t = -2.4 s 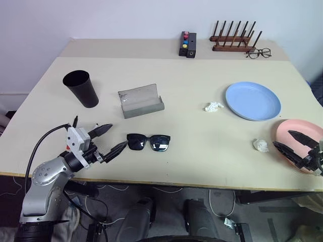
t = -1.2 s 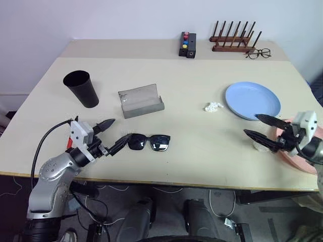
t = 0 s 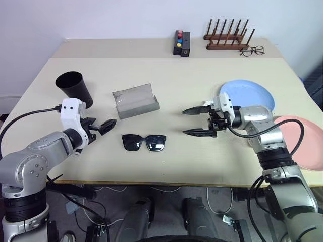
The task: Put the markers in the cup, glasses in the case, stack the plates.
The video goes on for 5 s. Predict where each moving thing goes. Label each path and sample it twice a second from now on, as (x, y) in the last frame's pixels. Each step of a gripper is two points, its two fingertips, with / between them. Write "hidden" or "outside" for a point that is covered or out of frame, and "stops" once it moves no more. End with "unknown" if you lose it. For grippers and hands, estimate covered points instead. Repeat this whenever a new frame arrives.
white marker: (84, 140) (84, 140) (86, 138) (90, 136) (93, 133) (67, 88) (31, 41) (41, 51) (53, 64) hidden (76, 94)
pink plate: (301, 143) (301, 143) (300, 143) (300, 143) (299, 142) (299, 142) (299, 142) (298, 142) (298, 142) (293, 139) (293, 139)
left gripper: (110, 123)/(116, 120) (102, 133)/(109, 131) (95, 136)/(102, 134) (95, 136)/(99, 133) (94, 135)/(96, 133) (67, 92)/(71, 90) (30, 46)/(36, 44) (40, 53)/(45, 51) (51, 63)/(56, 61) (37, 68)/(62, 64) (30, 100)/(41, 97)
right gripper: (182, 112)/(183, 132) (173, 110)/(175, 130) (172, 109)/(173, 129) (171, 108)/(171, 128) (170, 107)/(170, 128) (167, 96)/(164, 114) (161, 83)/(155, 100) (160, 82)/(152, 99) (158, 82)/(150, 99) (163, 91)/(157, 108) (165, 101)/(163, 119)

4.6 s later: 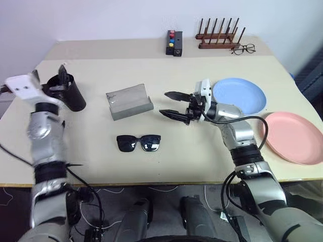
black marker with red cap: (61, 138) (62, 137) (64, 136) (64, 136) (60, 136) (77, 128) (88, 87) (57, 58) (48, 55) (50, 56) (51, 57)
left gripper: (35, 70)/(62, 65) (29, 108)/(36, 105) (47, 125)/(53, 123) (67, 130)/(75, 127) (60, 132)/(65, 130) (77, 125)/(80, 123) (87, 84)/(91, 83) (54, 56)/(58, 54) (45, 52)/(49, 50) (47, 52)/(51, 50) (47, 53)/(55, 50)
right gripper: (164, 94)/(159, 110) (165, 103)/(164, 122) (158, 103)/(157, 123) (156, 101)/(154, 119) (158, 100)/(155, 119) (158, 100)/(155, 119) (158, 93)/(154, 112) (155, 81)/(149, 98) (157, 80)/(150, 97) stops

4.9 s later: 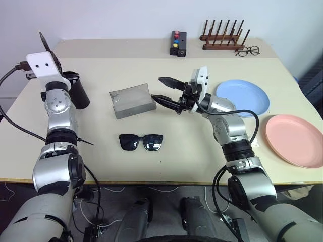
gray glasses case: (132, 101) (132, 101) (132, 101) (134, 101) (134, 101) (134, 101) (136, 102) (137, 103) (140, 105) (142, 106) (144, 107)
left gripper: (48, 53)/(52, 51) (40, 52)/(66, 47) (101, 57)/(122, 65) (128, 79)/(141, 94) (149, 101)/(153, 119) (146, 106)/(149, 125) (141, 108)/(144, 122) (136, 111)/(138, 119) (133, 113)/(134, 118) (135, 111)/(135, 120) (137, 109)/(136, 121)
right gripper: (158, 78)/(150, 95) (159, 78)/(151, 95) (176, 86)/(169, 102) (190, 97)/(182, 112) (209, 116)/(201, 133) (218, 126)/(209, 143) (214, 122)/(205, 139) (210, 117)/(201, 134) (207, 113)/(197, 131) (209, 113)/(198, 130) (210, 113)/(199, 129)

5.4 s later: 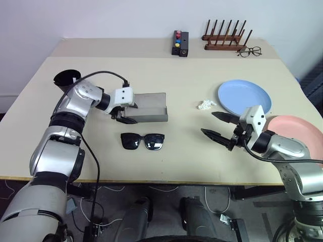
white marker: (79, 91) hidden (79, 91) (79, 91) (79, 91) (80, 91) (85, 92) (86, 92) (85, 91) hidden hidden
black sunglasses: (143, 141) (143, 141) (143, 141) (143, 141) (143, 141) (143, 141) (146, 140) (151, 134) (153, 108) (152, 99) (149, 105)
left gripper: (138, 107)/(137, 123) (144, 100)/(145, 116) (149, 111)/(149, 126) (149, 123)/(145, 138) (150, 128)/(145, 142) (149, 133)/(142, 148) (149, 136)/(146, 143) (153, 131)/(152, 135) (155, 105)/(154, 109) (154, 97)/(153, 101) (151, 103)/(149, 107)
right gripper: (211, 112)/(200, 129) (218, 113)/(206, 128) (220, 122)/(209, 136) (215, 132)/(205, 149) (210, 140)/(205, 161) (208, 142)/(204, 164) (207, 142)/(203, 163) (208, 136)/(202, 156) (203, 129)/(198, 147) (200, 126)/(195, 144) (199, 127)/(194, 144)

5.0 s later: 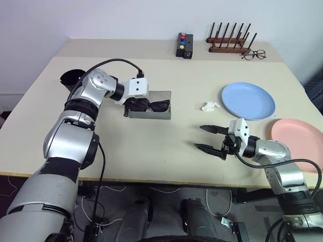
gray glasses case: (150, 105) (149, 106) (146, 107) (144, 109) (143, 110) (144, 111) (144, 111) (143, 115) stops
black sunglasses: (149, 105) (146, 108) (143, 109) (142, 114) (142, 116) (143, 115) (143, 114) hidden hidden hidden hidden
left gripper: (150, 103)/(149, 107) (147, 105)/(146, 110) (143, 107)/(142, 112) (142, 103)/(141, 117) (142, 98)/(142, 115) (141, 93)/(141, 104) (139, 87)/(140, 92) (135, 101)/(136, 104) (138, 104)/(139, 107) (164, 98)/(170, 111) (194, 98)/(201, 120)
right gripper: (199, 127)/(194, 144) (219, 123)/(210, 140) (234, 118)/(223, 135) (238, 115)/(226, 132) (237, 113)/(225, 130) (233, 111)/(222, 128) (230, 109)/(219, 127) (230, 110)/(219, 127) (236, 110)/(223, 126) (260, 116)/(244, 128) (282, 127)/(265, 137)

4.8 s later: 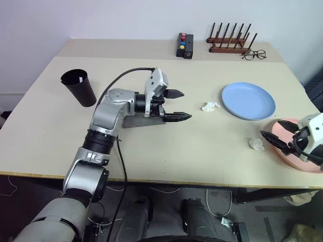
pink plate: (301, 145) (303, 147) (304, 148) (304, 144) (295, 130) (273, 111) (256, 96) (254, 101) stops
left gripper: (184, 94)/(192, 116) (202, 102)/(207, 125) (204, 109)/(206, 133) (203, 114)/(204, 137) (201, 111)/(203, 135) (197, 107)/(201, 130) (195, 104)/(201, 126) (198, 105)/(204, 127) (198, 111)/(203, 134) (198, 118)/(200, 141) (199, 120)/(201, 143)
right gripper: (277, 121)/(260, 131) (287, 134)/(269, 142) (286, 139)/(269, 147) (283, 141)/(270, 146) (275, 133)/(269, 136) (257, 114)/(250, 120) (246, 99)/(236, 109) (264, 102)/(247, 117) (270, 126)/(251, 139) (263, 141)/(246, 151) (254, 140)/(251, 143)

